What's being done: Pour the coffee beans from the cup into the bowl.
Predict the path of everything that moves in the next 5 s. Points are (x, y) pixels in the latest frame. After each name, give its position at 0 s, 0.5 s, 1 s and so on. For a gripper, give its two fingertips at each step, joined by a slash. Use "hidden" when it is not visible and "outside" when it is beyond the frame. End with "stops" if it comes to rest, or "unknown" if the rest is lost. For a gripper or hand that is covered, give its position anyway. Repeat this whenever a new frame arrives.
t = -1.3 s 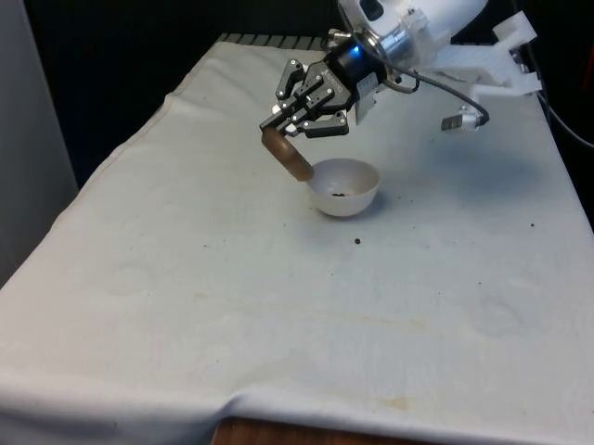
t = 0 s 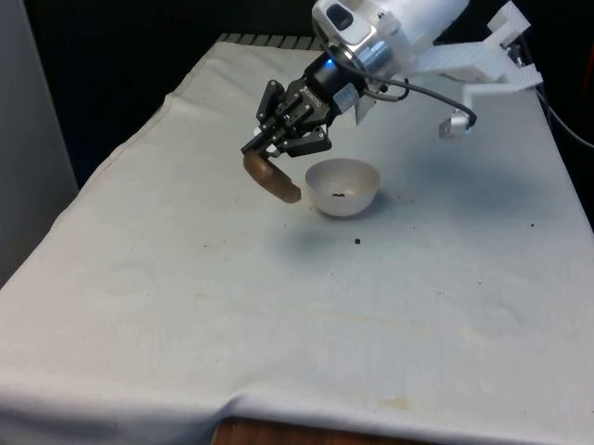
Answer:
brown wooden cup: (271, 177) (263, 178) (261, 181) (263, 185) (266, 188) (268, 194) (270, 200) (272, 204) (277, 208) (281, 212) (286, 215)
black robot gripper: (250, 155)/(244, 150) (241, 158)/(236, 153) (239, 162)/(234, 157) (244, 169)/(237, 163) (248, 175)/(240, 169) (250, 182)/(242, 176) (252, 189)/(245, 183) (255, 195)/(247, 189) (258, 200)/(251, 194) (263, 205)/(256, 198) (268, 209)/(262, 202)

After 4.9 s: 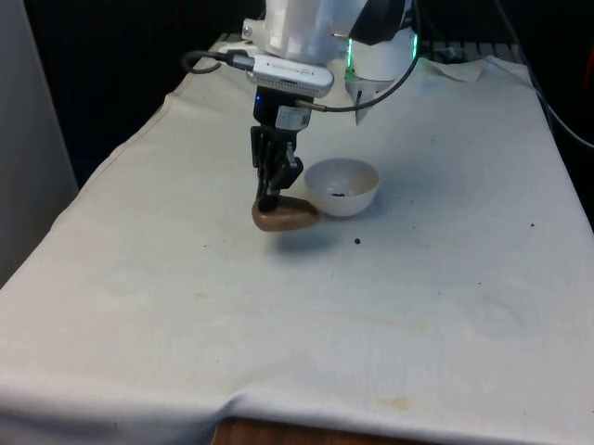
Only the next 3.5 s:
brown wooden cup: (285, 214) (290, 220) (293, 220) (296, 222) (294, 234) (297, 248) stops
black robot gripper: (267, 208)/(261, 201) (272, 215)/(266, 208) (277, 217)/(271, 210) (280, 220)/(275, 212) (279, 230)/(274, 222) (283, 235)/(275, 221) (288, 236)/(269, 206) (291, 215)/(269, 182)

